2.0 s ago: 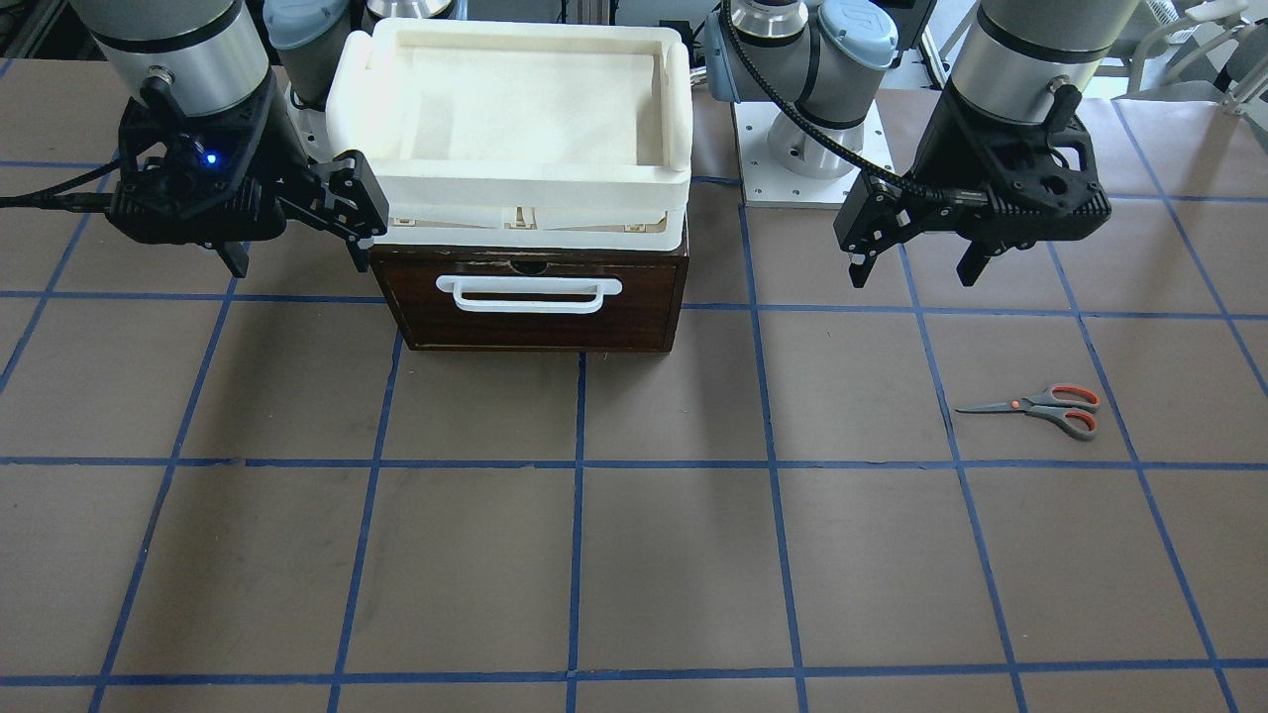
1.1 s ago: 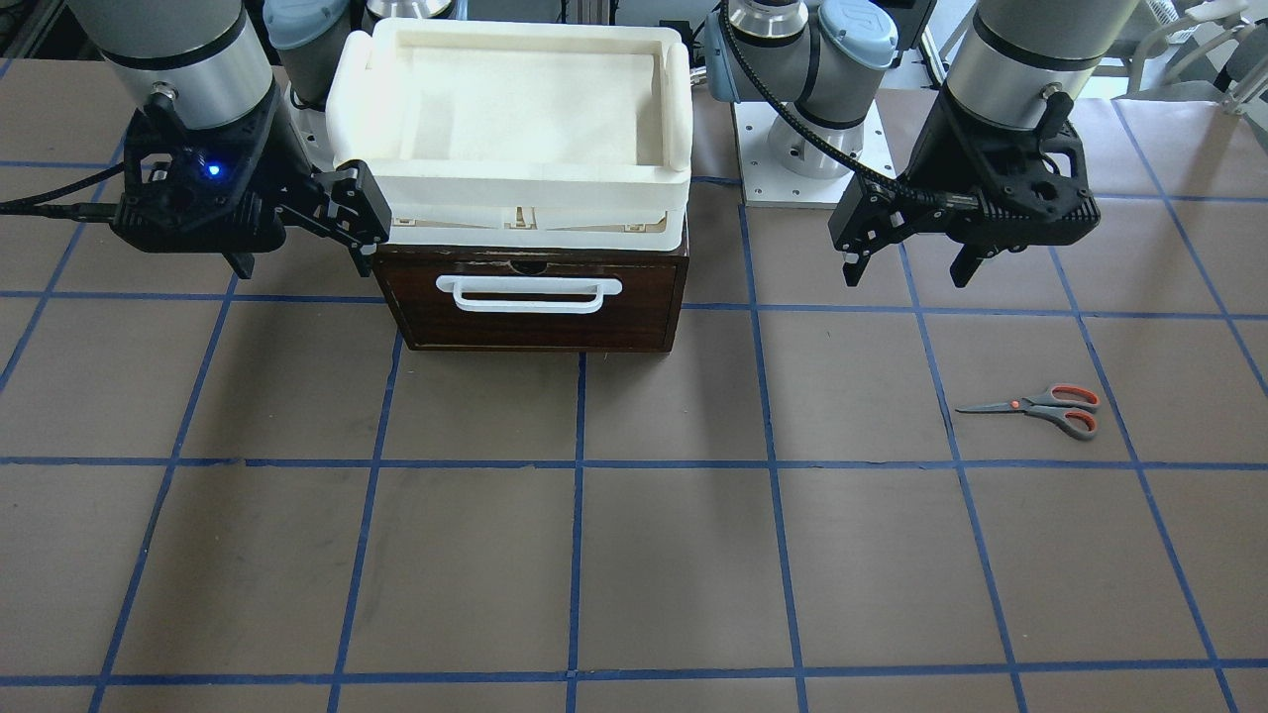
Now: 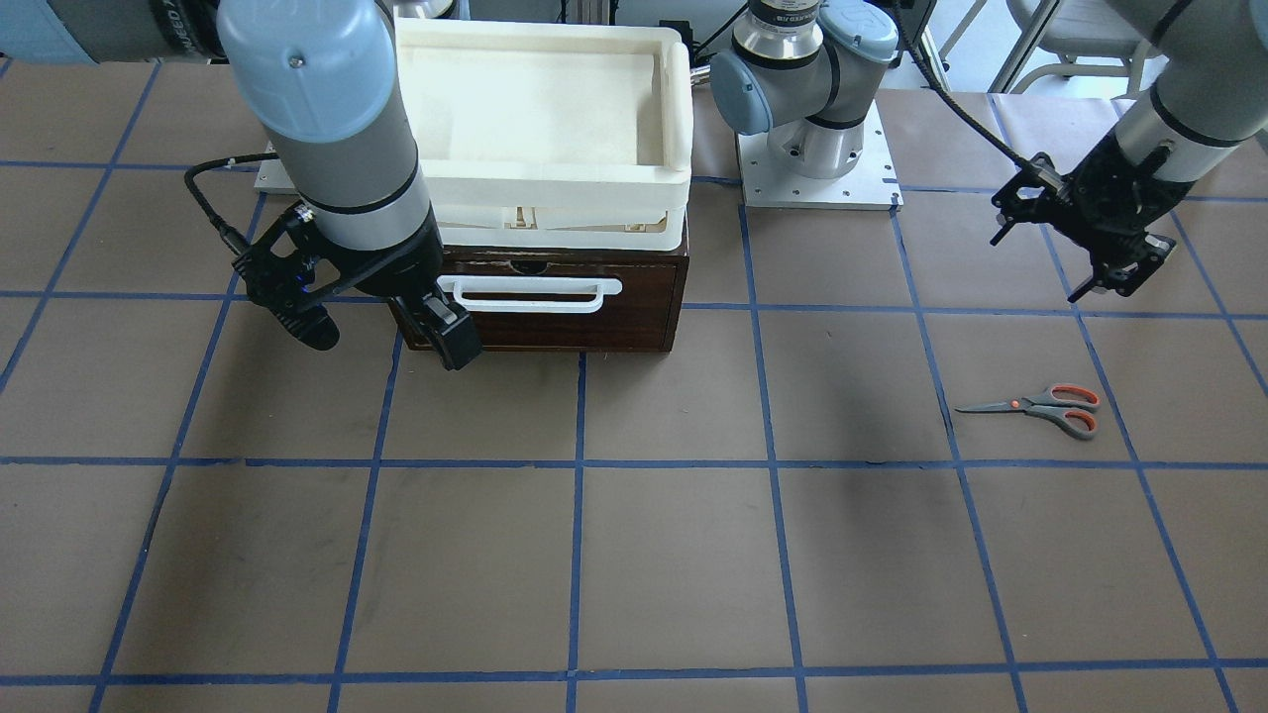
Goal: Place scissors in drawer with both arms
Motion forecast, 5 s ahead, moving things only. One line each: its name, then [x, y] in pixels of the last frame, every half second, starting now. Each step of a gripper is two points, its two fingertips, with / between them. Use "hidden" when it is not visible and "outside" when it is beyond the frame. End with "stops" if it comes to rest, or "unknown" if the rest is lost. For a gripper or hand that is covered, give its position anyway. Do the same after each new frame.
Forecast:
scissors with orange and grey handles: [1042, 410] [1042, 410] [1042, 410] [1042, 410] [1042, 410] [1042, 410] [1042, 409] [1040, 406] [1038, 402] [1055, 410] [1074, 418]
robot's left gripper: [1065, 297]/[993, 246] [1096, 333]/[1050, 272] [1083, 386]/[1055, 324] [1062, 418]/[1040, 358] [1053, 419]/[1034, 361] [1033, 422]/[1016, 366] [1035, 422]/[1018, 367] [1032, 421]/[1018, 374] [1028, 415]/[1020, 387] [1028, 415]/[1021, 392] [1066, 428]/[1057, 404]
robot's right gripper: [453, 359]/[393, 297] [492, 385]/[450, 314] [532, 402]/[502, 329] [541, 397]/[518, 324] [544, 384]/[524, 310] [547, 380]/[529, 306] stops

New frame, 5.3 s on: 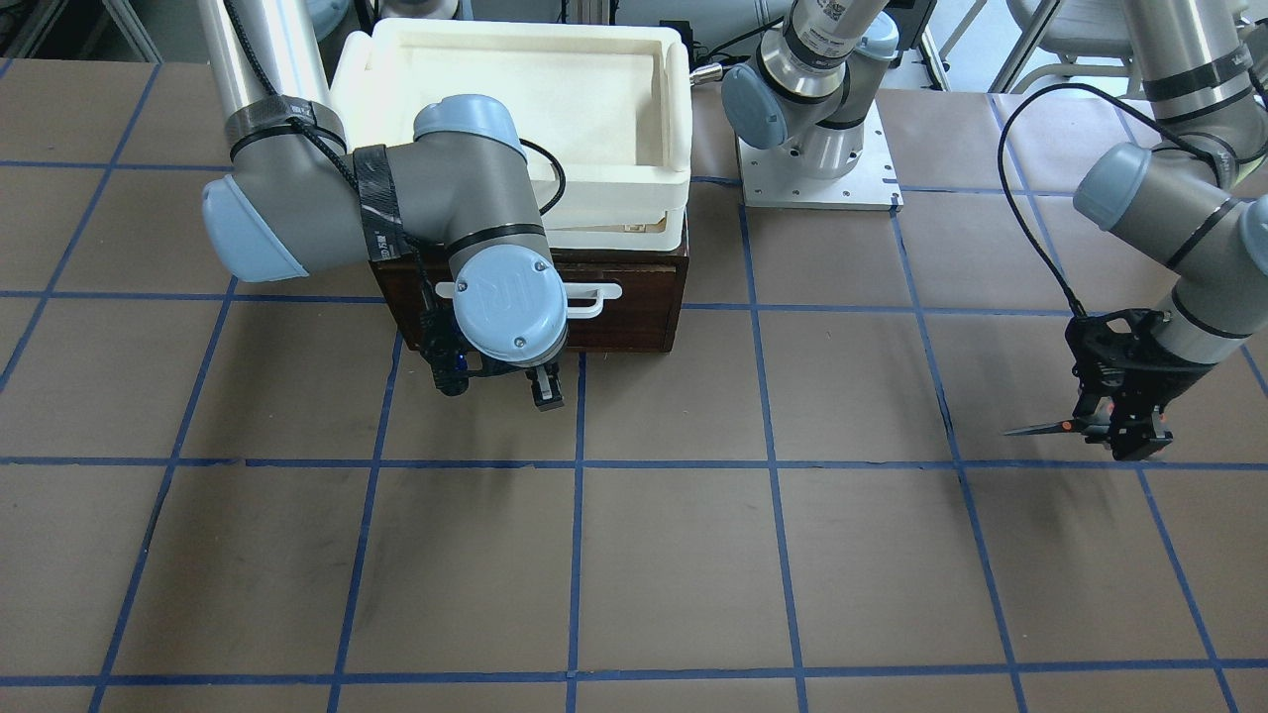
scissors with orange and grey handles: [1086, 424] [1073, 431] [986, 405] [889, 375] [852, 352] [850, 333] [850, 326] [849, 321] [846, 323] [843, 324] [826, 320]
wooden drawer with white handle: [531, 277] [529, 286] [528, 293] [527, 301] [526, 310] [525, 320] [524, 332] [523, 342] [522, 347] stops
robot's left gripper: [1086, 445]/[1074, 419] [1091, 457]/[1070, 427] [996, 415]/[968, 384] [884, 388]/[858, 358] [869, 366]/[844, 337] [868, 349]/[844, 320] [870, 340]/[846, 311] [869, 337]/[845, 308] [870, 332]/[846, 304] [869, 330]/[845, 302] [847, 339]/[826, 311]
robot's right gripper: [547, 380]/[531, 308] [551, 401]/[532, 329] [549, 418]/[528, 346] [552, 435]/[529, 362] [553, 450]/[529, 377] [548, 470]/[522, 396] [535, 488]/[509, 413] [536, 505]/[509, 430] [539, 521]/[511, 445] stops

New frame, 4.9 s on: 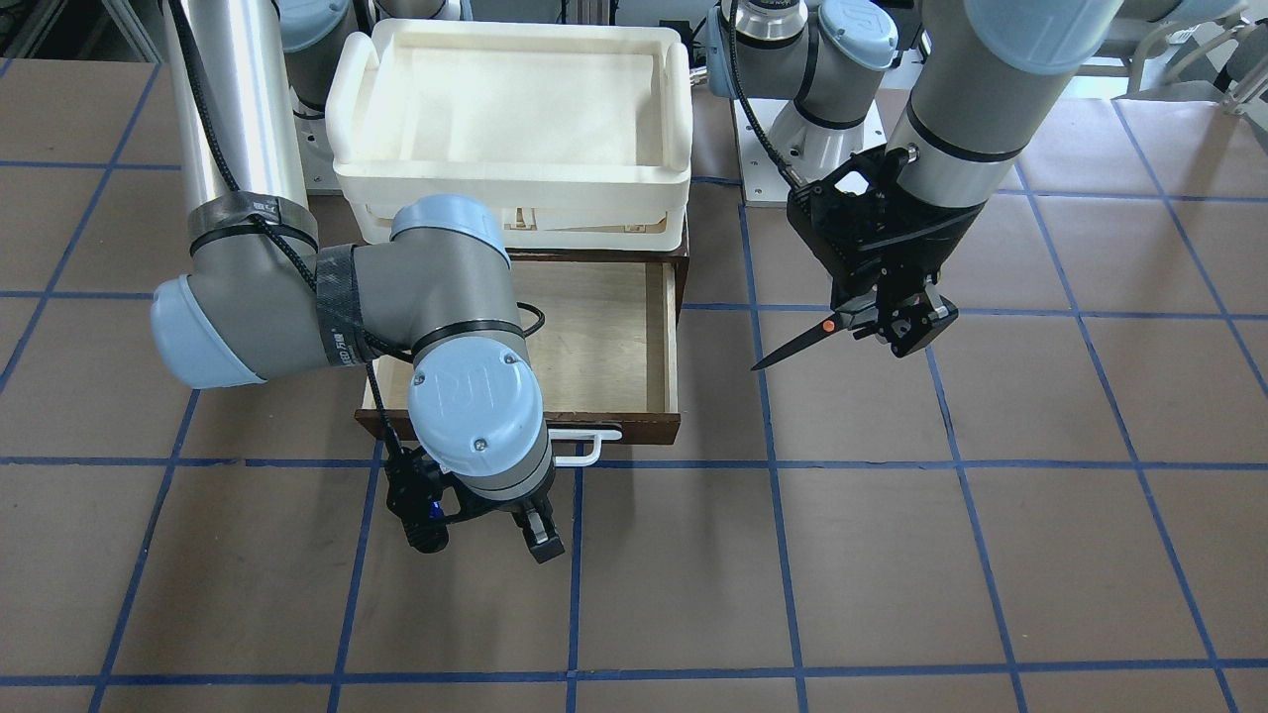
scissors with orange and grey handles: [840, 325] [774, 304] [705, 290] [633, 298] [569, 322] [535, 331] [531, 334] [531, 345] stops
robot's left gripper: [857, 339]/[834, 311] [792, 325]/[775, 296] [701, 308]/[691, 278] [618, 317]/[615, 287] [548, 343]/[548, 314] [527, 347]/[527, 319] [523, 344]/[522, 316] [524, 353]/[523, 300] [525, 356]/[523, 283] [607, 358]/[566, 286] [790, 314]/[698, 268]
robot's right gripper: [542, 530]/[512, 454] [530, 516]/[500, 438] [475, 480]/[419, 410] [372, 397]/[277, 362] [355, 329]/[246, 315] [364, 315]/[254, 304] stops

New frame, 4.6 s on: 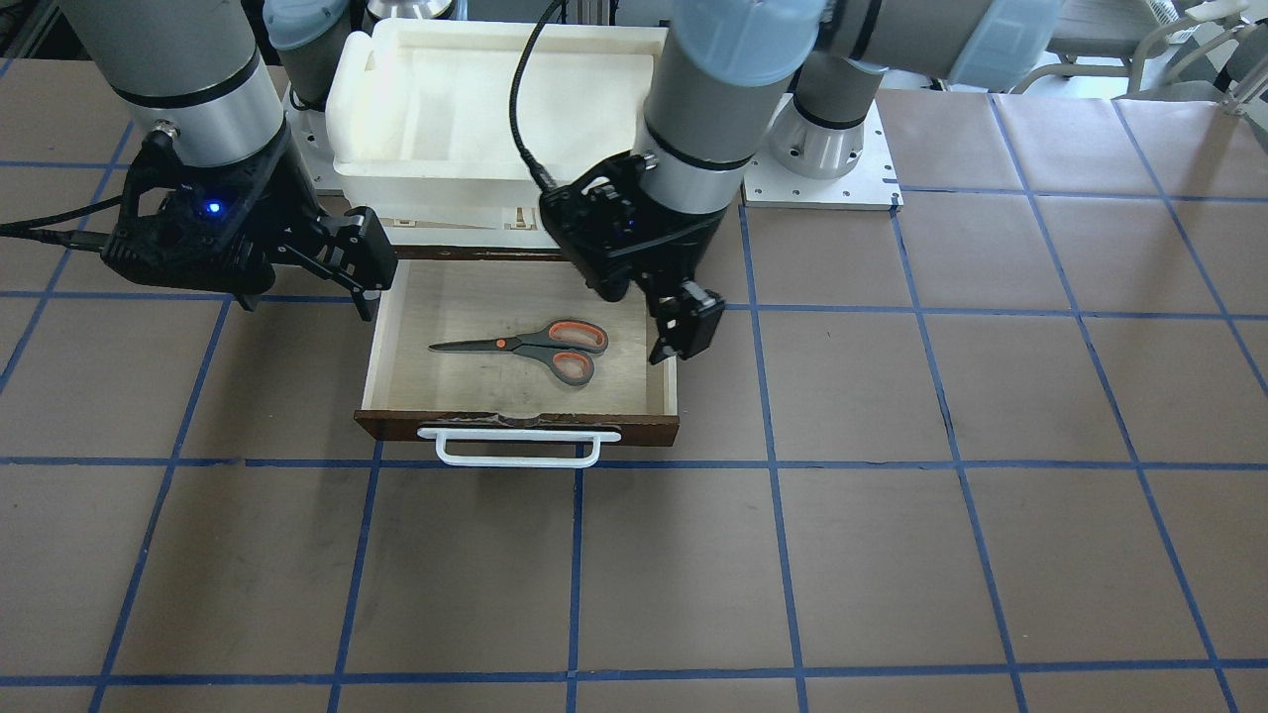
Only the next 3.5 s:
robot's left gripper: [647, 356]/[592, 286] [834, 301]/[735, 269] [907, 279]/[804, 278] [919, 249]/[820, 250] [928, 244]/[831, 245] [953, 229]/[852, 230] [956, 261]/[852, 258] [953, 262]/[851, 258]

